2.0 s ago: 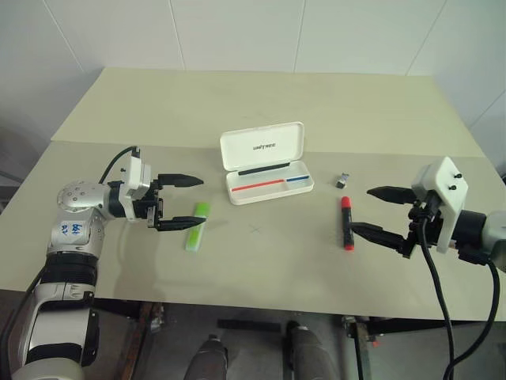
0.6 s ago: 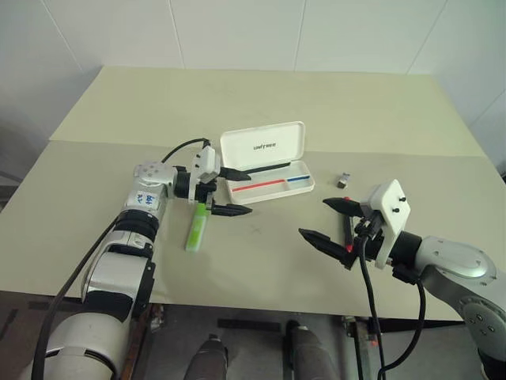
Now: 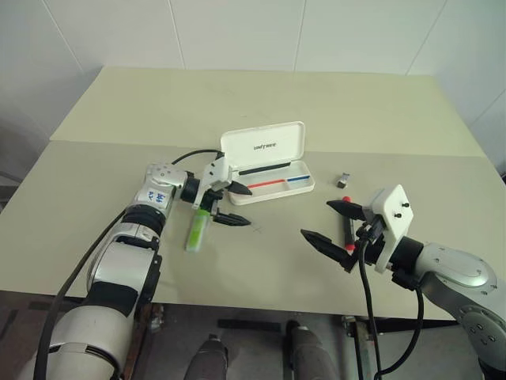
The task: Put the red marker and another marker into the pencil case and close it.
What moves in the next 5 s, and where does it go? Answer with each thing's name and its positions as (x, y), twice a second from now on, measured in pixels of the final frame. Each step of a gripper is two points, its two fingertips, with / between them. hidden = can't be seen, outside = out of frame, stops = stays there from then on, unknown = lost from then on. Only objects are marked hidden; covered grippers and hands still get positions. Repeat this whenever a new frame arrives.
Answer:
white pencil case: (266, 163) (263, 164) (272, 172) (272, 172) (271, 172) (271, 172) (271, 172) (271, 171) (271, 170) (271, 171) (273, 176)
left gripper: (252, 194)/(251, 223) (249, 197)/(250, 220) (248, 202)/(249, 208) (249, 209)/(249, 213) (255, 212)/(255, 216) (256, 196)/(256, 209) (257, 194)/(256, 221) (255, 200)/(254, 221) (253, 200)/(255, 207) (253, 202)/(255, 208) (251, 210)/(253, 217)
right gripper: (326, 203)/(300, 230) (331, 197)/(304, 225) (331, 193)/(305, 222) (333, 200)/(308, 229) (336, 209)/(315, 241) (337, 207)/(315, 238) (339, 207)/(316, 237) (341, 209)/(317, 238) stops

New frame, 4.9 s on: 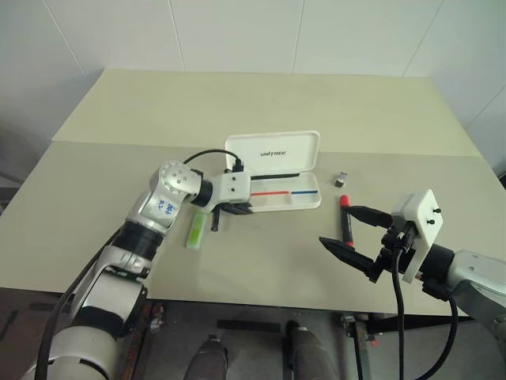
white pencil case: (273, 172) (272, 193) (268, 204) (265, 209) stops
left gripper: (252, 206)/(254, 212) (248, 229)/(250, 235) (243, 238)/(244, 245) (243, 242)/(240, 257) (247, 239)/(240, 272) (255, 232)/(248, 271) (275, 194)/(273, 238) (293, 192)/(293, 241) (300, 204)/(302, 253) (300, 200)/(303, 248) (299, 196)/(304, 243)
right gripper: (343, 209)/(319, 237) (345, 206)/(321, 236) (344, 208)/(320, 238) (342, 208)/(319, 239) (343, 206)/(319, 236) (344, 204)/(320, 234) (346, 203)/(323, 234) (361, 208)/(334, 231) (357, 207)/(328, 217) (356, 211)/(332, 218) (354, 215)/(335, 219)

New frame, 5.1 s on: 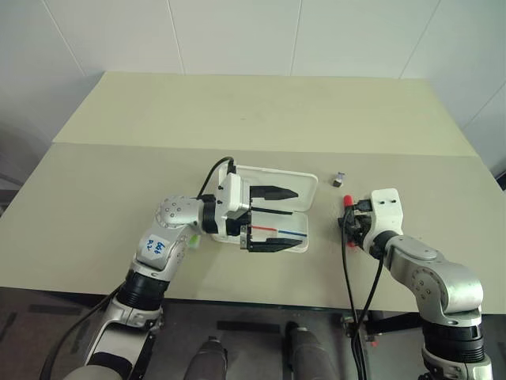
red and black marker: (349, 222) (364, 213) (349, 215) (301, 230) (272, 222) (264, 216) stops
left gripper: (299, 195)/(303, 241) (293, 193)/(298, 237) (280, 184)/(284, 227) (267, 189)/(270, 232) (263, 195)/(267, 239) (262, 194)/(266, 239) (262, 194)/(266, 238) (263, 194)/(268, 238) (267, 192)/(273, 237) (244, 178)/(262, 219) (179, 187)/(214, 209)
right gripper: (353, 216)/(338, 219) (368, 208)/(357, 215) (350, 211)/(342, 220) (301, 224)/(296, 235) (272, 215)/(268, 227) (263, 207)/(259, 224) (260, 202)/(256, 232) (266, 207)/(261, 243) (282, 202)/(270, 241) (289, 192)/(274, 231) (281, 191)/(270, 226)

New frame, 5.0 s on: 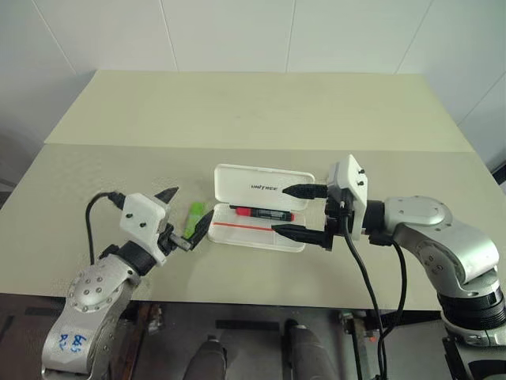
green highlighter: (193, 226) (193, 226) (193, 226) (194, 227) (197, 228) (194, 225) (174, 186) (187, 145) (254, 175) (257, 223) (248, 231)
left gripper: (179, 187)/(214, 209) (151, 215)/(189, 225) (163, 223)/(198, 231) (177, 221)/(207, 229) (186, 225)/(207, 232) (184, 225)/(199, 230) (164, 186)/(180, 193) (175, 147)/(189, 156) (242, 171)/(248, 187) (247, 215)/(248, 232) (239, 224)/(239, 240)
right gripper: (281, 191)/(270, 226) (278, 192)/(267, 227) (277, 197)/(267, 232) (282, 202)/(272, 236) (286, 201)/(275, 235) (290, 201)/(279, 236) (292, 200)/(281, 235) (297, 199)/(284, 234) (306, 201)/(290, 236) (312, 208)/(294, 241) (312, 215)/(295, 249)

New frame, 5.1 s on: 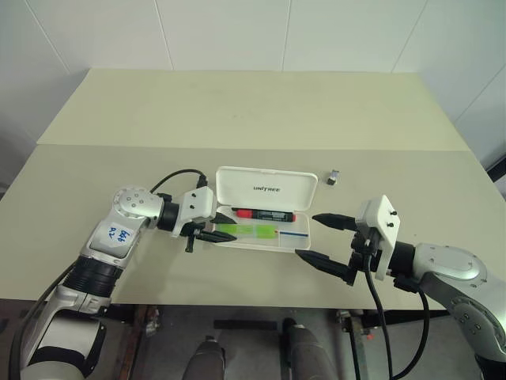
left gripper: (237, 223)/(237, 239) (240, 219)/(240, 243) (246, 205)/(246, 244) (259, 167)/(263, 213) (235, 132)/(245, 175) (218, 123)/(233, 156) (221, 124)/(234, 155) (229, 130)/(237, 163) (229, 127)/(238, 161) (229, 124)/(239, 159) (229, 122)/(238, 158)
right gripper: (311, 217)/(295, 250) (312, 217)/(295, 250) (314, 216)/(297, 250) (322, 212)/(304, 246) (346, 192)/(325, 222) (358, 177)/(338, 194) (355, 168)/(336, 183) (349, 158)/(329, 179) (342, 157)/(319, 180) (338, 164)/(315, 181) (334, 168)/(313, 180)

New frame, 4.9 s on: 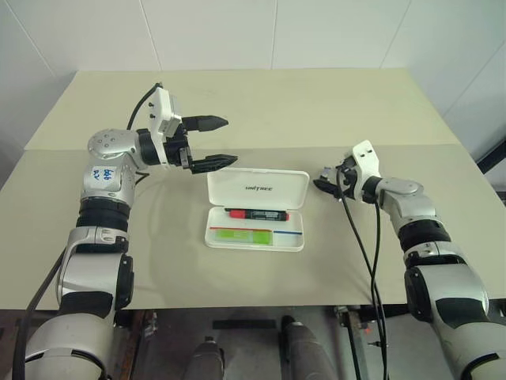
small dark eraser in a sleeve: (326, 175) (322, 173) (320, 169) (320, 173) (315, 183) (309, 192) (301, 208) (295, 220) (289, 231) (294, 237) (294, 237)
left gripper: (229, 122)/(238, 158) (229, 125)/(239, 159) (230, 124)/(240, 159) (235, 130)/(243, 165) (242, 140)/(247, 177) (249, 151)/(250, 188) (246, 171)/(245, 209) (234, 184)/(232, 224) (222, 198)/(220, 239) (223, 194)/(221, 236) (230, 171)/(233, 213)
right gripper: (335, 167)/(312, 180) (327, 170)/(314, 178) (326, 170)/(318, 175) (328, 174)/(321, 180) (324, 182)/(317, 190) (321, 190)/(313, 201) (312, 206)/(305, 217) (305, 216)/(300, 226) (298, 227)/(294, 236) (292, 219)/(292, 247) (295, 208)/(293, 241)

